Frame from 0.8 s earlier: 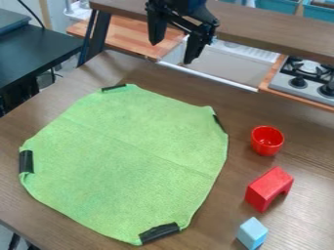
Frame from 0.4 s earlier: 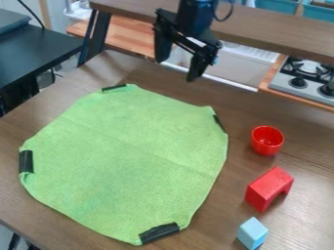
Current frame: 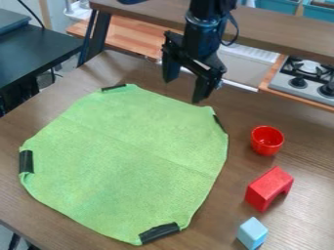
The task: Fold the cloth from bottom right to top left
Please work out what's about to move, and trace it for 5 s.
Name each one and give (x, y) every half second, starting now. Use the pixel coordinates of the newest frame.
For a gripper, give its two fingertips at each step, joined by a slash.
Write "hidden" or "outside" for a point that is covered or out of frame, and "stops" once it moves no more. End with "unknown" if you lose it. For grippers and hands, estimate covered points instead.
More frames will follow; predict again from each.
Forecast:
green cloth with black taped corners: (124, 162) (124, 162) (124, 162) (124, 162) (124, 162) (125, 162) (127, 164) (130, 168) (129, 161) (125, 156) (121, 145)
black robot gripper: (168, 82)/(195, 103) (163, 114)/(183, 143) (159, 146)/(172, 182) (150, 183)/(156, 223) (145, 211)/(146, 247) (146, 221)/(148, 243) (147, 227)/(151, 235) (150, 213)/(154, 217) (138, 170)/(142, 174) (121, 139)/(125, 142) (113, 112)/(117, 115)

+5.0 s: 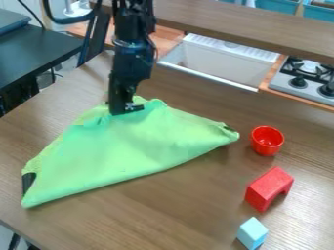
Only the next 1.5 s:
green cloth with black taped corners: (121, 145) (122, 135) (123, 129) (125, 123)
black robot gripper: (113, 112)/(117, 115) (114, 97)/(117, 101) (111, 89)/(115, 92) (111, 82)/(115, 86)

